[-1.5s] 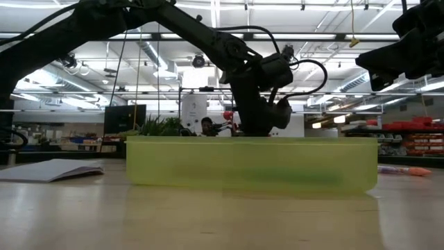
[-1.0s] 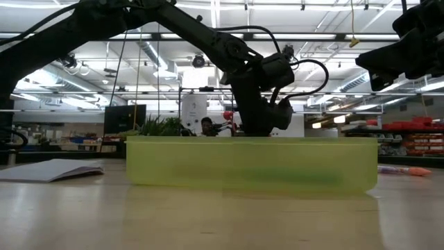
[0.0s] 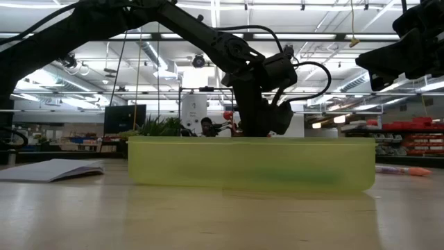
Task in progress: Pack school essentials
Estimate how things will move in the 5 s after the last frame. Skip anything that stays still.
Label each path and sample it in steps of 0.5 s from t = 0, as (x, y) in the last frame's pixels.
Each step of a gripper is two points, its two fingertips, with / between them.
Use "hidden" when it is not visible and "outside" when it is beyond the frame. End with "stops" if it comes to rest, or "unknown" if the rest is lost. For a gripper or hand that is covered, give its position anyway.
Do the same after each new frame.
yellow and green crayon box: hidden hidden hidden (254, 140) (248, 138) (235, 133) (221, 127) (238, 125) (264, 141) (273, 159) (276, 164)
robot's left gripper: (261, 154)/(261, 154) (260, 143)/(260, 143) (255, 140)/(255, 140) (252, 134)/(252, 134) (241, 133)/(241, 133) (223, 121)/(223, 121) (204, 121)/(204, 121) (218, 124)/(218, 124) (245, 147)/(245, 147) (264, 141)/(271, 149) (226, 101)/(226, 107)

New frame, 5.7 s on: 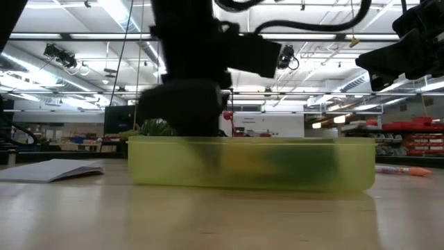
translucent green pencil case: (252, 164) (256, 164) (269, 164) (298, 164) (298, 164) (284, 163) stops
yellow and green crayon box: (279, 164) (298, 166) (319, 167) (354, 167) (354, 167) (336, 167) stops
robot's left gripper: (215, 157)/(213, 165) (234, 153)/(233, 158) (265, 148)/(266, 151) (235, 129)/(235, 129) (203, 132)/(203, 132) (192, 139)/(191, 139) (164, 122)/(163, 123) (152, 123)/(151, 124) (137, 125)/(137, 125) (135, 112)/(135, 112) (136, 106)/(136, 106)
robot's right gripper: (358, 62)/(355, 64) (358, 61)/(355, 64) (358, 62)/(355, 64) (358, 62)/(355, 64) (358, 62)/(355, 64) (358, 62)/(355, 65) (358, 61)/(354, 64) (355, 50)/(352, 54) (337, 77)/(337, 80) (332, 106)/(333, 109) (328, 128)/(331, 129)

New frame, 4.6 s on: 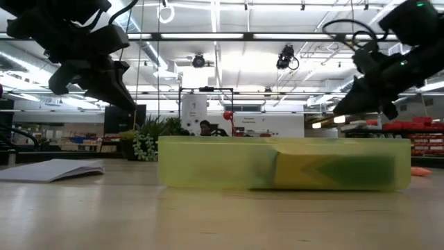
purple pen with orange cap: (380, 169) (380, 169) (380, 169) (380, 169) (380, 169) (380, 169) (380, 169) hidden (279, 94) (257, 89) (265, 97)
robot's left gripper: (136, 109)/(135, 110) (136, 105)/(136, 106) (140, 93)/(140, 93) (139, 93)/(139, 93) (140, 90)/(140, 90) (140, 91)/(140, 91) (139, 92)/(139, 92) (139, 92)/(139, 92) (137, 96)/(136, 96) stops
robot's right gripper: (333, 112)/(335, 115) (328, 130)/(332, 131) (329, 136)/(335, 138) (335, 144)/(342, 145) (346, 165)/(353, 164) (348, 172)/(352, 171) (351, 165)/(354, 165) (322, 130)/(324, 131) (259, 88)/(260, 90) (243, 87)/(244, 89) (255, 92)/(255, 94)

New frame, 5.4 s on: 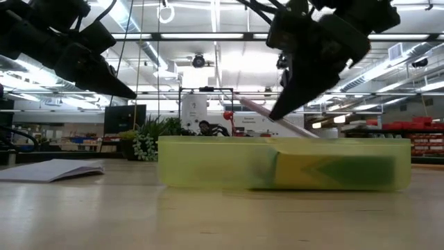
robot's left gripper: (136, 97)/(136, 97) (136, 97)/(135, 97) (133, 99)/(132, 99) (126, 67)/(125, 67) (113, 66)/(113, 65) (105, 62)/(105, 62) (109, 69)/(108, 68) (107, 69)/(106, 68) (106, 72)/(104, 71) (105, 71)/(103, 70) (102, 72)/(101, 71)
robot's right gripper: (272, 119)/(271, 120) (280, 128)/(278, 130) (272, 115)/(271, 120) (285, 89)/(285, 93) (313, 116)/(315, 118) (344, 135)/(348, 135) (370, 150)/(375, 149) (394, 155)/(399, 153) (417, 166)/(420, 164) (418, 169)/(419, 169) (414, 167)/(414, 167)

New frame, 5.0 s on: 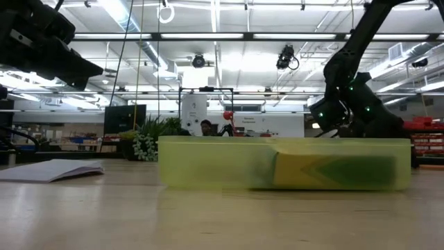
orange pencil with eraser cap: (412, 165) (407, 158) (384, 154) (303, 116) (266, 106) (265, 120) (269, 126) hidden hidden hidden hidden
robot's right gripper: (414, 167)/(414, 167) (403, 157)/(404, 158) (356, 149)/(357, 151) (293, 106)/(294, 109) (261, 104)/(261, 106) (274, 125)/(273, 127) (279, 126)/(278, 128) (272, 121)/(269, 126) (245, 130)/(249, 132) (244, 144)/(247, 144) (244, 161)/(247, 160)

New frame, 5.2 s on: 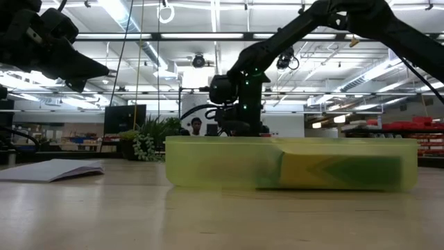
translucent green pencil case: (291, 163) (291, 163) (291, 163) (291, 163) (291, 163) (291, 163) (293, 158) (294, 134) (291, 138) (289, 159) (286, 165)
yellow and green crayon box: (339, 167) (339, 167) (339, 167) (339, 167) (339, 167) (339, 167) (341, 163) (331, 146) (315, 148) (308, 164) (302, 169)
robot's right gripper: (244, 162)/(248, 161) (245, 164)/(246, 164) (248, 161)/(249, 161) (235, 139)/(236, 139) (227, 127)/(228, 128) (225, 124)/(226, 125) (214, 118)/(215, 119) (233, 151)/(234, 151) (231, 151)/(232, 152) (225, 141)/(227, 142) (220, 140)/(221, 141)

